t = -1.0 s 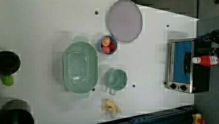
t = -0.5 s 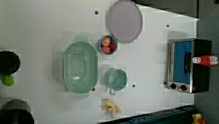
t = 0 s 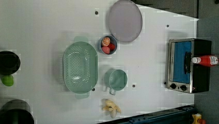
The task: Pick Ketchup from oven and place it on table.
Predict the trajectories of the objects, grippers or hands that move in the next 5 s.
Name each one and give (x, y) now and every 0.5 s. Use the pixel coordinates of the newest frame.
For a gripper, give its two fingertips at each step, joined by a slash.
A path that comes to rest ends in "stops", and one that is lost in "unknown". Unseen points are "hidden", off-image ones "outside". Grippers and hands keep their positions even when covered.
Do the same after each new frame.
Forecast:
red ketchup bottle: (206, 61) (206, 61) (206, 61) (206, 61) (206, 62) (205, 61) (207, 60) (214, 61) (215, 57) (211, 51) (173, 57)
black robot gripper: outside outside outside outside (211, 55)/(210, 69) (210, 55)/(208, 68) (211, 54)/(210, 67) outside outside outside (164, 47)/(179, 57)

